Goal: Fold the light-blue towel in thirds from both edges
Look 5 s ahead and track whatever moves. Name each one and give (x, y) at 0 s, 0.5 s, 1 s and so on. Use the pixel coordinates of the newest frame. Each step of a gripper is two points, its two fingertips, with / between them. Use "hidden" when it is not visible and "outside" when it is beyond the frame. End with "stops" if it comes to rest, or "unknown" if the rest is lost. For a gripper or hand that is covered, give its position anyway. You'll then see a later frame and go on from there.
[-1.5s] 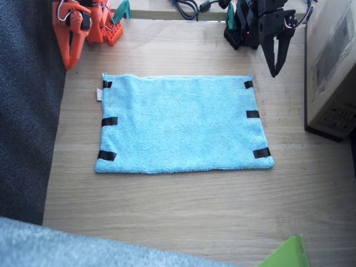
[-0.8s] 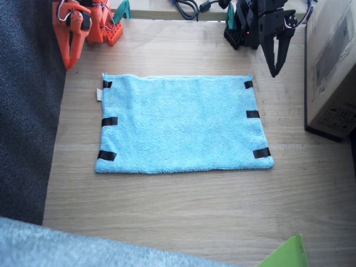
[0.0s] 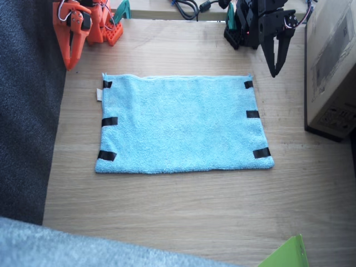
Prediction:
left gripper: (68, 70)/(71, 69) (71, 87)/(74, 86) (75, 105)/(78, 102) (92, 113)/(105, 110) (99, 116)/(113, 112) (101, 118)/(114, 112) (101, 118)/(114, 112) (101, 118)/(114, 112) (101, 118)/(114, 112) (102, 117)/(113, 111) (103, 113)/(112, 109)
right gripper: (273, 77)/(276, 75) (280, 83)/(283, 81) (286, 89)/(289, 87) (277, 95)/(288, 94) (274, 94)/(285, 94) (271, 95)/(284, 95) (261, 102)/(275, 102) (254, 100)/(267, 102) (250, 101)/(263, 103) (250, 103)/(261, 105) (250, 103)/(257, 104)

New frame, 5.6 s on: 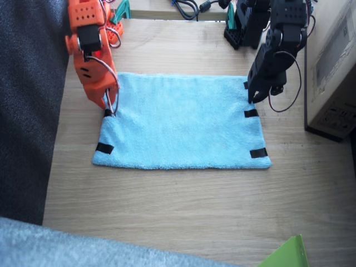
light-blue towel: (181, 122) (182, 122) (195, 123) (201, 123) (205, 122) (205, 122) (206, 121) (205, 121) (196, 121) (189, 121) (186, 121)
left gripper: (105, 109)/(110, 107) (108, 102)/(115, 100) (139, 98)/(143, 94) (159, 100)/(164, 94) (174, 101)/(177, 96) (141, 112)/(150, 107) (108, 123)/(123, 118) (82, 132)/(102, 126) (83, 131)/(103, 126) (85, 131)/(105, 126) (87, 131)/(108, 126)
right gripper: (250, 103)/(254, 102) (250, 103)/(254, 102) (250, 103)/(254, 102) (250, 103)/(254, 102) (250, 103)/(254, 102) (248, 98)/(252, 97) (247, 92)/(251, 92) (241, 88)/(245, 88) (219, 89)/(222, 91) (197, 93)/(201, 95) (184, 85)/(193, 98)

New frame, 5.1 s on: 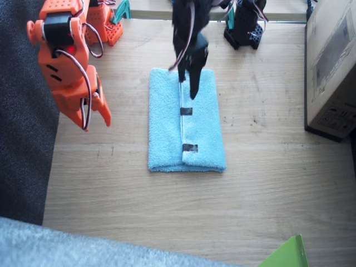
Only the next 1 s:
left gripper: (88, 131)/(108, 126) (91, 118)/(111, 113) (86, 89)/(89, 87)
right gripper: (181, 83)/(192, 99) (280, 77)/(313, 81) (285, 74)/(288, 72)

